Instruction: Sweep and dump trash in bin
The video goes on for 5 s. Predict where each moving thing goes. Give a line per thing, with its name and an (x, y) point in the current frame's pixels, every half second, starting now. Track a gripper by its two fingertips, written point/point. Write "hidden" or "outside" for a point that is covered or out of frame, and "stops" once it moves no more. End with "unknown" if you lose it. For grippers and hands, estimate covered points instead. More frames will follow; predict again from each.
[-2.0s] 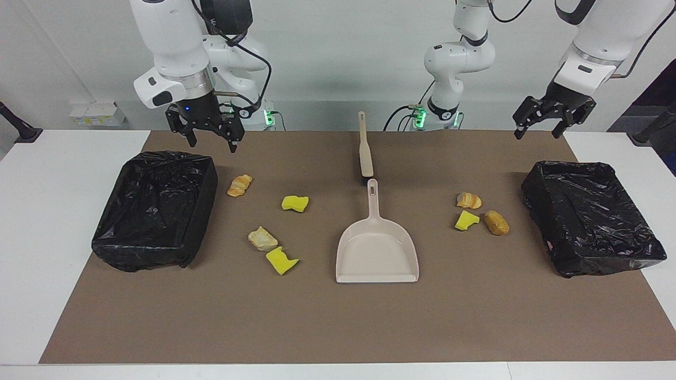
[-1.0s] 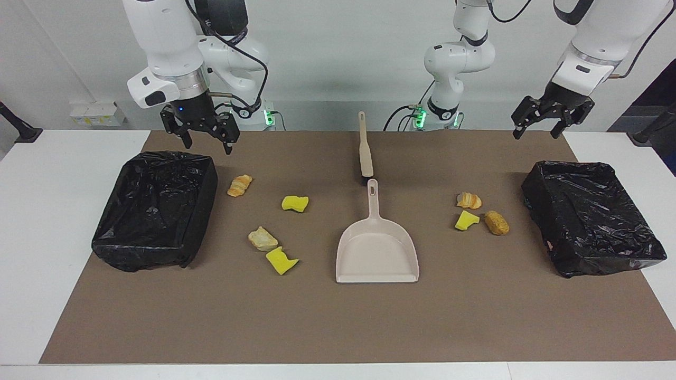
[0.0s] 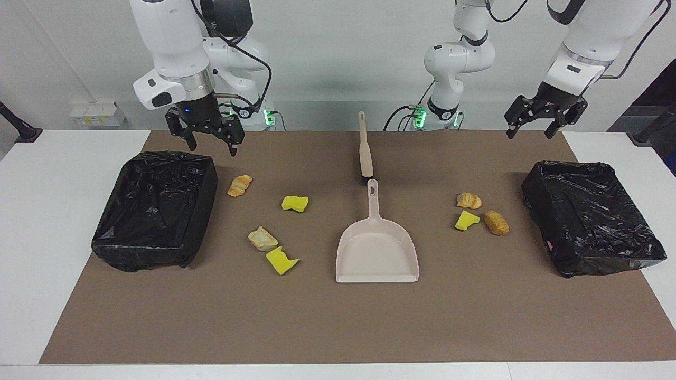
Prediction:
beige dustpan: (377, 245) (377, 245) (377, 245) (377, 245) (377, 245) (377, 245) (378, 246) (382, 249) (376, 249) (356, 245) (351, 240)
robot's left gripper: (512, 136)/(548, 135) (512, 136)/(547, 135) (511, 135)/(546, 134) (511, 135)/(546, 134) (511, 135)/(546, 134) (511, 135)/(545, 134) (511, 135)/(545, 134) (487, 136)/(521, 136) (427, 117)/(457, 119) (377, 120)/(403, 123) (354, 131)/(378, 134)
robot's right gripper: (196, 149)/(232, 154) (268, 163)/(304, 166) (329, 192)/(362, 194) (361, 205)/(392, 206) (359, 211)/(387, 212) (363, 212)/(384, 212) (369, 212)/(379, 212) (358, 215)/(368, 212) (341, 226)/(347, 219) (318, 237)/(320, 228) (316, 237)/(315, 228)

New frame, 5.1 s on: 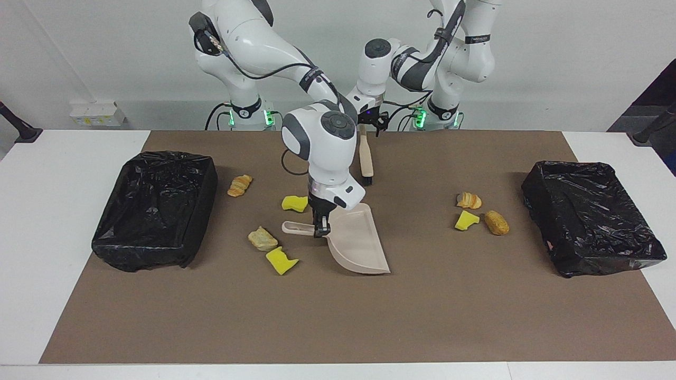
beige dustpan: (351, 239) (354, 236) (360, 232) (365, 229) (368, 228) (371, 228) (375, 227) stops
beige hand brush: (365, 151) (365, 151) (365, 150) (374, 152) (409, 150) (454, 164) (498, 182) (505, 189) (477, 188) (438, 191) (411, 192)
small striped croissant: (469, 199) (469, 199) (469, 199) (469, 199) (469, 199) (469, 199) (469, 199) (469, 199) (458, 201) (422, 205) (397, 209)
yellow and green sponge piece: (467, 220) (467, 220) (467, 220) (467, 220) (467, 220) (467, 220) (467, 220) (467, 220) (457, 221) (428, 226) (411, 232)
brown oval bread roll: (496, 222) (496, 222) (496, 222) (496, 222) (496, 222) (496, 222) (496, 222) (496, 222) (482, 224) (455, 232) (449, 232)
robot's left gripper: (350, 134)/(374, 136) (346, 132)/(370, 133) (356, 134)/(365, 134) (368, 135)/(374, 135) (399, 125)/(406, 125) (452, 133)/(459, 133) (498, 161)/(505, 161) (486, 168)/(492, 166) (457, 169)/(464, 167) (419, 173)/(425, 171) (396, 171)/(403, 170)
robot's right gripper: (317, 237)/(316, 228) (321, 238)/(319, 229) (327, 234)/(325, 225) (333, 230)/(332, 221) (335, 228)/(335, 219) (335, 227)/(335, 219) (338, 227)/(338, 218) (345, 225)/(345, 217) stops

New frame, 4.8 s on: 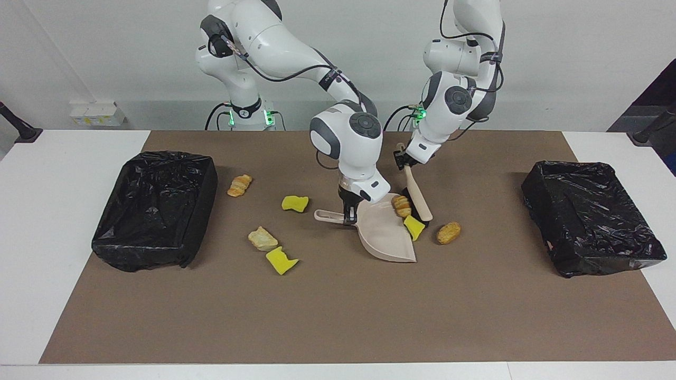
beige hand brush: (414, 189) (406, 199) (431, 200) (474, 208) (458, 207) (420, 196) (412, 183) (403, 176) (398, 168) (403, 153) (419, 162)
small striped croissant: (401, 206) (387, 214) stops
yellow and green sponge piece: (414, 227) (406, 242) (423, 241) (466, 249) (455, 253) (419, 240) (408, 229) (392, 219) (382, 206) (388, 193) (392, 187)
brown oval bread roll: (449, 232) (449, 232) (449, 232) (449, 232) (440, 232) (403, 224) (394, 222) stops
robot's left gripper: (400, 169)/(407, 168) (389, 176)/(396, 176) (421, 170)/(428, 170) (462, 180)/(470, 180) (456, 182)/(463, 182) (412, 166)/(419, 168) (411, 152)/(418, 154) (409, 148)/(415, 151) (404, 137)/(410, 141) (412, 122)/(418, 126) (427, 134)/(433, 137)

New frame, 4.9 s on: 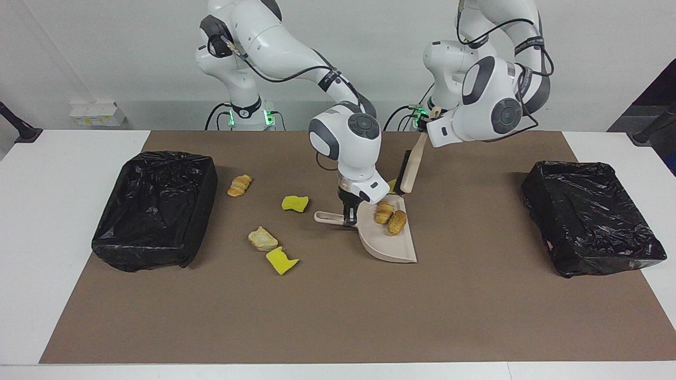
beige dustpan: (380, 228) (380, 228) (380, 228) (380, 228) (380, 229) (366, 232) (347, 225) (343, 220) stops
beige hand brush: (414, 159) (437, 170) (432, 161) (421, 152) (408, 144) (405, 146) (400, 152) (395, 159) (382, 174) (371, 184) (373, 183)
small striped croissant: (383, 212) (383, 212) (383, 212) (383, 212) (383, 214) (369, 216) (348, 211) (342, 207) (342, 206) (336, 208) (330, 211)
yellow and green sponge piece: (392, 186) (391, 191) (391, 191) (391, 191) (390, 192) (389, 194) (389, 194) (388, 195) (374, 203) (360, 213) (355, 219)
brown oval bread roll: (397, 222) (397, 222) (397, 222) (397, 222) (397, 224) (382, 226) (363, 219) (357, 213) (356, 212) (344, 218) (333, 224)
robot's left gripper: (421, 130)/(427, 133) (441, 142)/(448, 145) (429, 133)/(436, 134) (409, 127)/(416, 126) (394, 117)/(401, 116) (390, 126)/(397, 124) (384, 130)/(390, 128) (380, 136)/(387, 135) (371, 151)/(378, 151) (354, 158)/(361, 158) (360, 158)/(367, 158)
robot's right gripper: (347, 227)/(347, 218) (347, 227)/(347, 218) (347, 227)/(347, 218) (347, 227)/(347, 218) (346, 228)/(346, 219) (338, 235)/(337, 227) (308, 232)/(306, 223) stops

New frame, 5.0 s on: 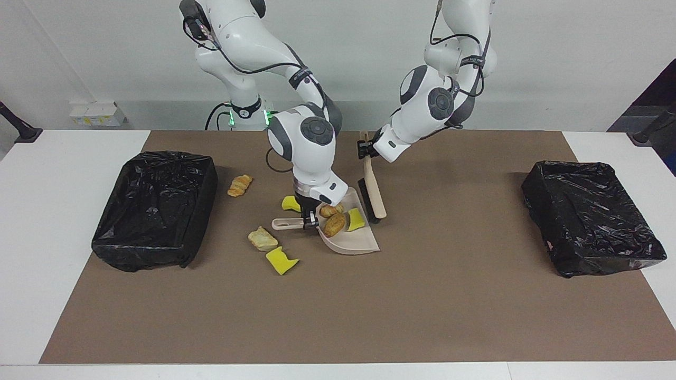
beige dustpan: (340, 222) (309, 222) (243, 215) (164, 201) (129, 196) (120, 195) (111, 186) (135, 190) (191, 219) (274, 243) (335, 262)
beige hand brush: (372, 184) (388, 173) (387, 166) (383, 165) stops
small striped croissant: (331, 211) (306, 208) (247, 198) (174, 183) (145, 180) (162, 186) (175, 196) hidden hidden (175, 198) (175, 198)
yellow and green sponge piece: (356, 218) (328, 220) (264, 212) (183, 198) (151, 195) (169, 205) (185, 211) (186, 209) hidden (186, 209) (186, 209)
brown oval bread roll: (334, 224) (305, 225) (240, 217) (160, 203) (129, 197) (157, 198) (185, 195) (193, 179) stops
robot's left gripper: (360, 158)/(367, 158) (384, 152)/(391, 152) (373, 143)/(380, 142) (373, 146)/(379, 145) (375, 147)/(382, 146) (369, 147)/(389, 146) (396, 158)/(421, 156) (449, 162)/(476, 160) (490, 160)/(519, 159) (509, 151)/(541, 149) (521, 126)/(555, 125)
robot's right gripper: (306, 229)/(304, 220) (286, 228)/(285, 220) (198, 220)/(201, 210) (110, 196)/(115, 187) (83, 188)/(88, 179) (83, 182)/(87, 172) (75, 166)/(78, 156) (89, 159)/(94, 150) (144, 186)/(154, 180) (250, 202)/(261, 198) (324, 219)/(335, 219)

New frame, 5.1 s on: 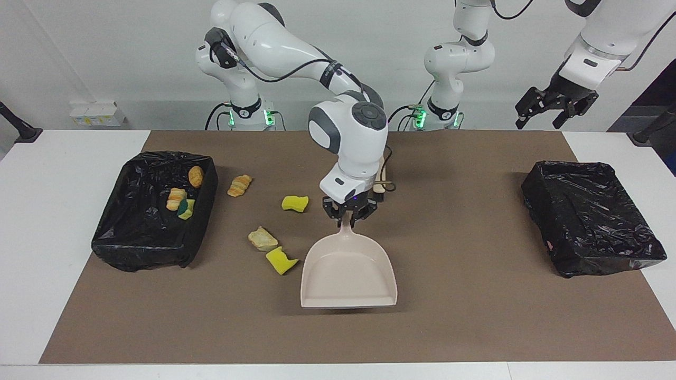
beige dustpan: (349, 266) (373, 270) (382, 267) stops
beige hand brush: (379, 167) hidden hidden hidden (379, 167) (379, 167) (379, 167) (378, 167) (362, 167) (299, 169) (254, 167)
robot's left gripper: (521, 126)/(555, 125) (522, 127)/(556, 126) (522, 127)/(557, 127) (525, 128)/(560, 127) (524, 128)/(560, 128) (523, 129)/(558, 129) (523, 129)/(558, 129) (523, 129)/(558, 129) (526, 135)/(562, 134) (495, 157)/(533, 160) (413, 185)/(447, 191)
robot's right gripper: (338, 225)/(349, 225) (369, 232)/(379, 233) (378, 229)/(389, 230) (381, 217)/(405, 218) (377, 167)/(407, 170) (370, 151)/(395, 154) (370, 141)/(394, 143) (376, 143)/(386, 144) (370, 141)/(377, 142) (308, 134)/(316, 137) (262, 139)/(269, 142)

